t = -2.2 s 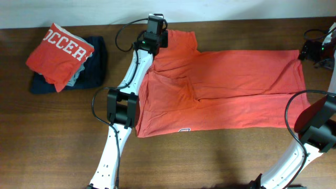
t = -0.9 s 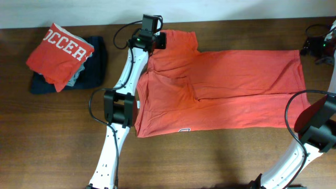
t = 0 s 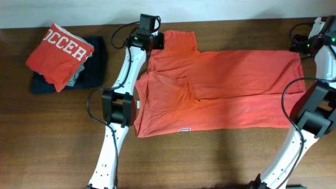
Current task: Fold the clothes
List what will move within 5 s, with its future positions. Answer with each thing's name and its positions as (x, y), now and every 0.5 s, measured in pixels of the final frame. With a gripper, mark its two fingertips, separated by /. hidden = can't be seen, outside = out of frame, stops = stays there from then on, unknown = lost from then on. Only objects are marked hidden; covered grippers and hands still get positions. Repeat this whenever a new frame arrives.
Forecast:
orange-red T-shirt: (215, 88) (215, 88) (215, 88) (215, 88) (216, 89) (217, 93) (218, 97) (217, 101) (216, 103) (215, 106) (215, 108)
robot's left gripper: (159, 39)/(159, 39) (159, 40)/(159, 40) (159, 40)/(159, 40) (158, 28)/(158, 28) (158, 37)/(158, 37) (152, 39)/(152, 39) (147, 53)/(147, 53) (149, 58)/(149, 58) (148, 72)/(148, 72) (145, 95)/(145, 95) (147, 109)/(147, 109)
robot's right gripper: (292, 43)/(314, 47) (284, 52)/(301, 55) (291, 53)/(291, 53) (291, 53)/(291, 53) (300, 47)/(300, 47) (300, 55)/(300, 55) (312, 68)/(312, 68) (311, 78)/(311, 78) (312, 86)/(312, 86) (307, 96)/(308, 96) (307, 112)/(307, 112)

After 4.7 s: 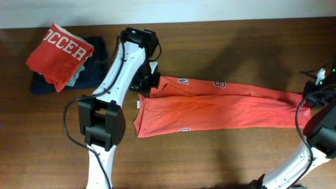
robot's left gripper: (149, 98)/(149, 98) (143, 109)/(143, 109) (139, 108)/(139, 108) (140, 113)/(140, 113) (141, 117)/(141, 117) (141, 121)/(142, 121) (132, 110)/(152, 112) (136, 95)/(155, 96) (140, 89)/(157, 88) (145, 83)/(162, 82) (146, 83)/(162, 82)
robot's right gripper: (304, 109)/(305, 109) (309, 110)/(309, 110) (313, 107)/(313, 107) (313, 110)/(313, 110) (311, 112)/(311, 112) (310, 115)/(310, 115) (302, 103)/(325, 114) (294, 94)/(295, 94) (268, 96)/(268, 96) (218, 90)/(219, 90) (210, 104)/(210, 104)

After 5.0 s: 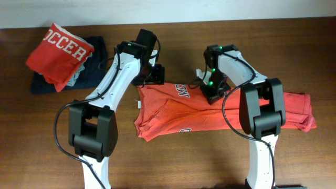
orange-red T-shirt: (216, 109) (217, 112) (217, 112) (217, 111) (214, 106) (211, 102) stops
robot's left gripper: (146, 83)/(162, 82) (147, 83)/(162, 82) (160, 88)/(169, 88) (158, 97)/(162, 97) (155, 87)/(158, 87) (152, 77)/(154, 77) stops
robot's right gripper: (210, 104)/(210, 104) (214, 113)/(214, 113) (212, 107)/(212, 107) (212, 103)/(212, 103) (212, 102)/(212, 102) (207, 95)/(207, 95) (202, 93)/(202, 93) (198, 108)/(198, 108) (199, 112)/(199, 112) (203, 100)/(203, 100) (197, 104)/(198, 104)

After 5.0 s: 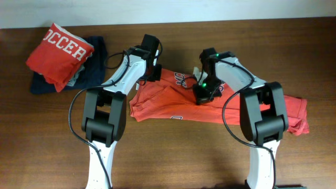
robot's left gripper: (150, 77)/(152, 77) (150, 77)/(152, 77) (150, 77)/(152, 77) (150, 77)/(152, 77) (150, 77)/(152, 77) (150, 77)/(152, 77) (150, 77)/(152, 77) (149, 77)/(152, 77) (146, 76)/(148, 76) (153, 66)/(154, 66) (165, 81)/(167, 81)
robot's right gripper: (197, 104)/(198, 104) (199, 114)/(199, 114) (200, 112)/(200, 112) (205, 108)/(206, 108) (204, 101)/(204, 101) (201, 105)/(201, 105) (205, 113)/(205, 113) (208, 116)/(208, 116) (212, 117)/(212, 117) stops

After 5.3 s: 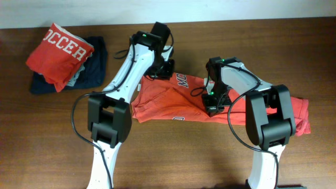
robot's left gripper: (163, 78)/(168, 78) (122, 69)/(128, 67) (109, 70)/(131, 63) stops
robot's right gripper: (210, 115)/(210, 115) (204, 102)/(207, 101) (176, 88)/(180, 86) (170, 91)/(177, 86) (169, 91)/(176, 86) (168, 91)/(175, 86) (169, 91)/(174, 88) (170, 93)/(174, 91) (171, 89)/(171, 89) (174, 92)/(174, 92) (179, 91)/(180, 91)

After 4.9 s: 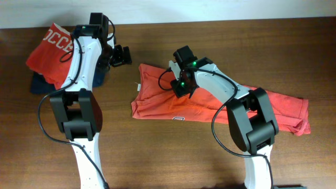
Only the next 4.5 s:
robot's left gripper: (109, 70)/(130, 63) (109, 70)/(130, 63) (109, 70)/(130, 63) (109, 70)/(130, 63) (109, 67)/(131, 60) (143, 73)/(147, 72) (153, 89)/(153, 89) (164, 97)/(164, 97) (159, 104)/(159, 104) (159, 105)/(159, 105)
robot's right gripper: (178, 91)/(179, 91) (185, 93)/(186, 93) (184, 94)/(191, 92) (185, 90)/(191, 88) (207, 98)/(207, 98) (206, 111)/(206, 111) (206, 110)/(206, 110) (206, 110)/(206, 110) (207, 113)/(207, 113) (222, 117)/(222, 117)

